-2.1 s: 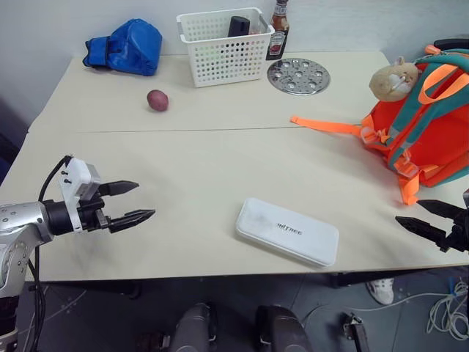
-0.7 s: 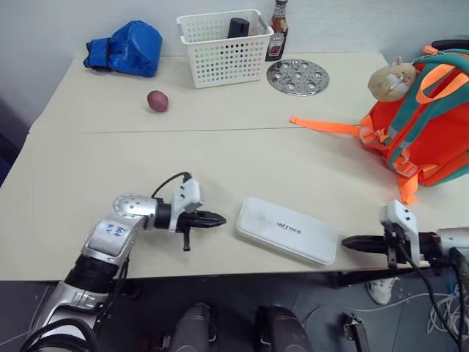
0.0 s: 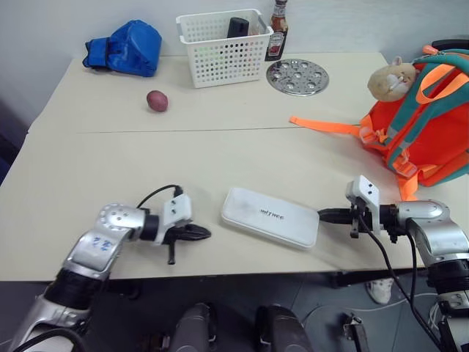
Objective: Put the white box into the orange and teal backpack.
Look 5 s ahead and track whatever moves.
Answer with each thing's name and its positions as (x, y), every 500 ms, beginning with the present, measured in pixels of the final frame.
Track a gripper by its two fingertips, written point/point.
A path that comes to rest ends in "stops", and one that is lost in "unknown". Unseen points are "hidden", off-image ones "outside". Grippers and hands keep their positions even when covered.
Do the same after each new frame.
white rectangular box: (270, 218) (269, 216) (266, 214) (262, 213) (260, 210) (259, 207) (251, 190) (237, 166) (220, 143) (210, 133) (199, 133)
orange and teal backpack: (427, 121) (427, 121) (427, 121) (427, 121) (427, 121) (427, 121) (427, 121) (427, 121) (424, 118) (418, 111) (421, 114)
beige plush hamster zipper charm: (392, 81) (392, 81) (392, 81) (392, 81) (392, 81) (392, 81) (392, 81) (392, 81) (387, 80) (375, 75) (383, 76)
left gripper: (211, 235)/(210, 232) (204, 228)/(203, 225) (209, 219)/(207, 217) (202, 212)/(199, 205) (226, 207)/(221, 206) (249, 203)/(243, 207) (246, 189)/(239, 195) (226, 169)/(221, 176) (211, 150)/(205, 157) (204, 142)/(199, 150) (194, 142)/(190, 150)
right gripper: (316, 216)/(317, 213) (315, 214)/(316, 212) (311, 212)/(312, 209) (307, 211)/(309, 209) (305, 215)/(307, 212) (303, 218)/(304, 215) (317, 210)/(322, 205) (342, 194)/(352, 187) (357, 166)/(377, 159) (348, 126)/(370, 122) (370, 133)/(384, 131)

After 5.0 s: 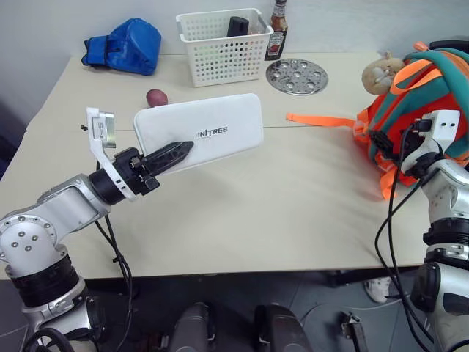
white rectangular box: (199, 133) (195, 131) (189, 130) (181, 107) (178, 80) (193, 114) (213, 138) hidden hidden hidden hidden
orange and teal backpack: (421, 114) (405, 112) (390, 111) (352, 120) (319, 137) (318, 142) (317, 144) (310, 150) (305, 150) stops
beige plush hamster zipper charm: (383, 76) (358, 80) (331, 88) (291, 114) (270, 149) (273, 157) (266, 161) (251, 165) (240, 157) (255, 158) (265, 158)
left gripper: (194, 142)/(190, 150) (191, 140)/(187, 148) (185, 140)/(182, 148) (175, 120)/(171, 128) (166, 98)/(162, 108) (180, 130)/(175, 138) (214, 155)/(210, 158) (266, 161)/(262, 157) (251, 164)/(246, 151) (257, 170)/(247, 142) (268, 177)/(254, 143)
right gripper: (370, 133)/(384, 131) (346, 123)/(360, 123) (321, 123)/(333, 124) (313, 136)/(320, 137) (322, 158)/(326, 159) (319, 169)/(323, 169) (313, 175)/(317, 174) (304, 190)/(309, 187) (299, 186)/(303, 183) (292, 186)/(297, 183) (288, 184)/(293, 182)

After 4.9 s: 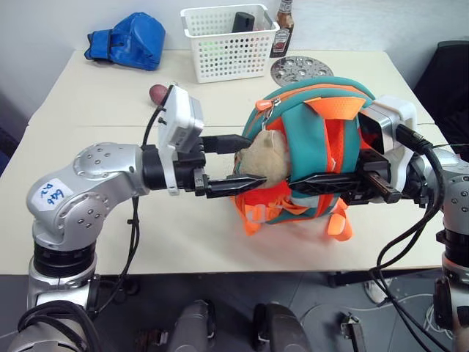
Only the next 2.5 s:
orange and teal backpack: (303, 149) (302, 149) (302, 150) (297, 150) (286, 156) (292, 164)
beige plush hamster zipper charm: (264, 158) (267, 156) (270, 154) (212, 140) (198, 213) (211, 204)
left gripper: (267, 179)/(253, 142) (271, 170)/(258, 146) (273, 162)/(261, 148) (200, 147)/(193, 130) (189, 216)/(185, 201) (202, 209)/(199, 197)
right gripper: (289, 185)/(294, 183) (285, 183)/(291, 181) (283, 182)/(288, 180) (289, 187)/(294, 185) (289, 190)/(293, 188) (292, 208)/(296, 205)

